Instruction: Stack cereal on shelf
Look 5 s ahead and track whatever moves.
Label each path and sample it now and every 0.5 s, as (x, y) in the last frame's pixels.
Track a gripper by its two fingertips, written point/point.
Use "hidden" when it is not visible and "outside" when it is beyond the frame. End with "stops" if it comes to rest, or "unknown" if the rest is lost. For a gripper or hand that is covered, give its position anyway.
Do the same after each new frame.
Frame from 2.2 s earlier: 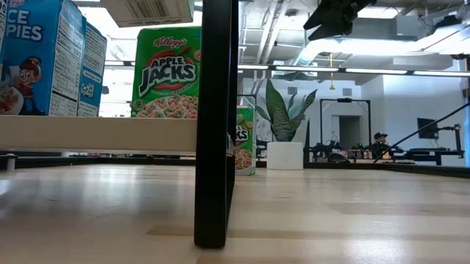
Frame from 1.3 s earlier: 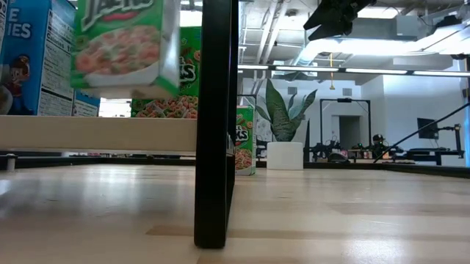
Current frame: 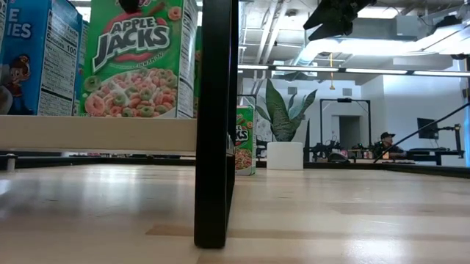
green Apple Jacks cereal box: (234, 140) (234, 140) (234, 140) (234, 140) (234, 140) (234, 140) (234, 140) (234, 140) (235, 140) (237, 131) (241, 83)
robot's left gripper: (164, 38)/(147, 25) (166, 39)/(141, 20) (159, 40)/(131, 10) (160, 35)/(138, 4) outside (243, 27)/(236, 22) (248, 87)/(241, 85) (243, 109)/(235, 107) (241, 112)/(233, 111) (240, 112)/(235, 112) (245, 67)/(242, 64)
robot's right gripper: (304, 29)/(310, 41) (304, 29)/(310, 41) (304, 29)/(310, 41) (304, 29)/(310, 41) (304, 30)/(310, 41) (307, 34)/(312, 43) (310, 41)/(316, 48) (312, 45)/(319, 51) stops

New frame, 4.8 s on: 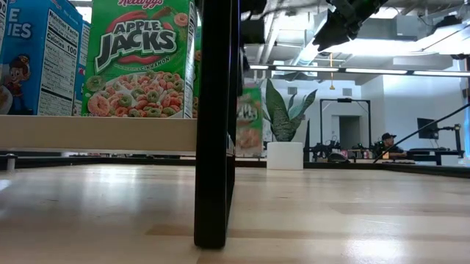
green Apple Jacks cereal box: (240, 120) (243, 29) hidden hidden hidden (85, 39) (87, 44) (78, 45) (83, 45) stops
robot's left gripper: (245, 95)/(242, 93) (242, 12)/(241, 3) outside outside outside outside outside outside outside (144, 2)/outside outside

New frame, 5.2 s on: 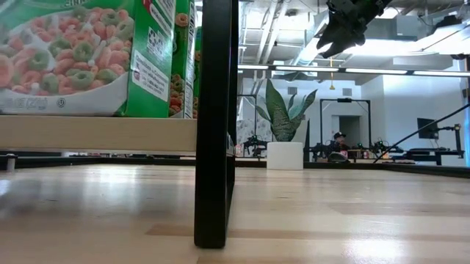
robot's left gripper: outside outside outside outside (120, 11)/outside (132, 61)/(123, 44) (133, 73)/(126, 60) stops
robot's right gripper: (316, 49)/(324, 58) (314, 8)/(319, 24) outside/(331, 11) outside/(329, 20) (343, 21)/(333, 43) (349, 55)/(340, 75) (344, 72)/(342, 90) (344, 90)/(344, 110) (350, 115)/(354, 136) (351, 119)/(356, 139) (351, 119)/(356, 139)

